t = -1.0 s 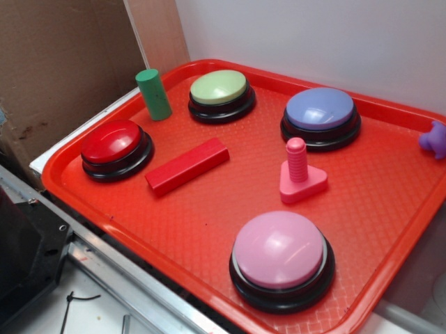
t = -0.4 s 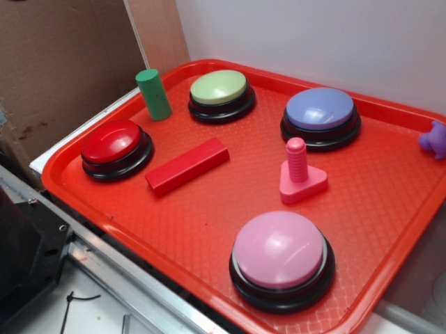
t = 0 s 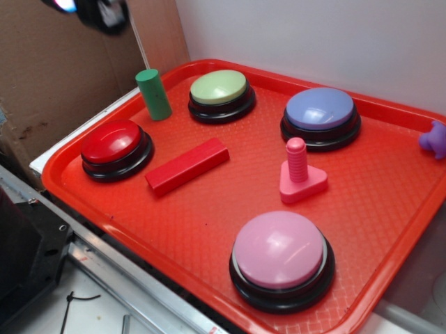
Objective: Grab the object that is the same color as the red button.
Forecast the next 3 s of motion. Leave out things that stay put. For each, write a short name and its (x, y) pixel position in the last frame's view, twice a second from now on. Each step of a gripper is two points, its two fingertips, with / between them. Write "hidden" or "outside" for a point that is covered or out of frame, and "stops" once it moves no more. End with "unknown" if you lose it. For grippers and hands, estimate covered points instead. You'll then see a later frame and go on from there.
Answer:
red rectangular block: (187, 167) (187, 167) (185, 166) (180, 163) (175, 160) (154, 138) (70, 43)
robot's right gripper: (76, 20)/(112, 37) (126, 114)/(150, 141) (158, 132)/(178, 156) (182, 165)/(199, 191) (184, 170)/(199, 190) (150, 136)/(168, 154) (70, 64)/(100, 67)

